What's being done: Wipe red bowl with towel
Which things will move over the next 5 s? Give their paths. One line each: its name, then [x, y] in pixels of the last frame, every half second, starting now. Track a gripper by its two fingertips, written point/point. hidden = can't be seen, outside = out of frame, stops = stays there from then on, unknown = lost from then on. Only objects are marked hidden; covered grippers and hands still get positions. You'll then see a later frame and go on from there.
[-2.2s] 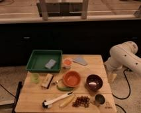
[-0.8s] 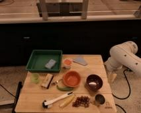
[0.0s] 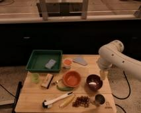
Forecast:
robot's right gripper: [102, 79]/[98, 64] [99, 77]/[94, 62] [96, 75]/[91, 61] [93, 73]/[88, 59] [91, 72]/[86, 59] [90, 71]/[85, 58] [89, 70]/[84, 58] [89, 70]/[84, 58] [89, 69]/[84, 57] [89, 68]/[84, 57] [89, 67]/[84, 56]

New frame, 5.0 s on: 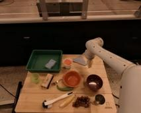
robot's right gripper: [89, 67]/[84, 56] [90, 67]/[84, 56] [90, 66]/[84, 56] [90, 66]/[84, 56] [90, 67]/[83, 57] [90, 67]/[83, 57] [89, 68]/[82, 58] [89, 68]/[82, 59] [90, 69]/[82, 59] stops

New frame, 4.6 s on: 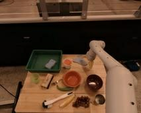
robot's right gripper: [90, 69]/[83, 59] [90, 69]/[83, 60] [91, 69]/[84, 60] [91, 69]/[84, 60] [91, 70]/[84, 60] [92, 70]/[84, 60] [92, 70]/[85, 60] [93, 70]/[85, 60] [93, 69]/[85, 60] [94, 69]/[85, 59] [94, 68]/[85, 59]

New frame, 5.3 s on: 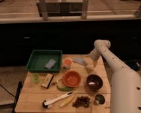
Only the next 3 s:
robot's right gripper: [94, 68]/[85, 59] [91, 67]/[82, 58] [90, 67]/[81, 59] [90, 68]/[81, 60] [88, 69]/[81, 62] [86, 66]/[84, 65] [85, 66]/[85, 66]

